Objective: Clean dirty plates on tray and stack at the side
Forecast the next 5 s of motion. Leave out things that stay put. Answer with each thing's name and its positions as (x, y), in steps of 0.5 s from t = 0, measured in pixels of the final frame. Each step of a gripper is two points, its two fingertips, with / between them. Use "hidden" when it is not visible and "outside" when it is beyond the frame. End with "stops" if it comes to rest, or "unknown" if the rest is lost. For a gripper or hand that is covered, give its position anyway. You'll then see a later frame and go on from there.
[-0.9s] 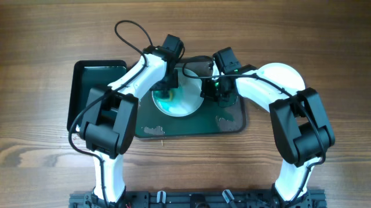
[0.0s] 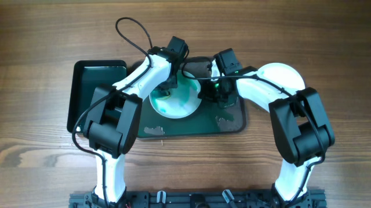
white plate: (176, 95) (177, 99) (176, 96) (176, 96) (176, 96) (189, 85) (205, 71) (209, 74) (205, 90) (278, 73) (279, 81)
green and yellow sponge: (164, 90) (178, 101) (178, 93) (170, 84) (170, 71) (164, 70) (156, 71) (153, 72) (153, 72) (153, 72) (140, 73)
robot's left gripper: (157, 86)/(157, 86) (183, 103)/(183, 103) (180, 87)/(180, 87) (158, 100)/(158, 100) (176, 81)/(176, 81) (155, 70)/(155, 70) (154, 70)/(154, 70) stops
robot's right gripper: (199, 97)/(200, 97) (200, 98)/(200, 98) (200, 97)/(200, 97) (200, 98)/(200, 98) (200, 98)/(200, 98) (218, 93)/(218, 93) (234, 75)/(234, 75) (231, 64)/(231, 64) (231, 84)/(231, 84) (305, 87)/(306, 87) (298, 99)/(303, 103)

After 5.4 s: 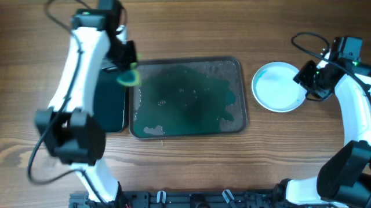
green and yellow sponge: (129, 73) (101, 90) (111, 94) stops
robot's left gripper: (127, 69)/(127, 69) (100, 90)/(101, 89) (79, 79)/(106, 67) (71, 74)/(101, 60) (71, 74)/(101, 60) (71, 74)/(101, 60) (71, 74)/(101, 60) (71, 74)/(101, 60) (69, 73)/(99, 58) (78, 83)/(114, 83) (94, 108)/(126, 109)
robot's right gripper: (294, 77)/(304, 85) (271, 77)/(283, 83) (272, 79)/(286, 84) (286, 86)/(321, 89) (291, 96)/(329, 96) (266, 103)/(300, 96) (260, 109)/(290, 104) stops

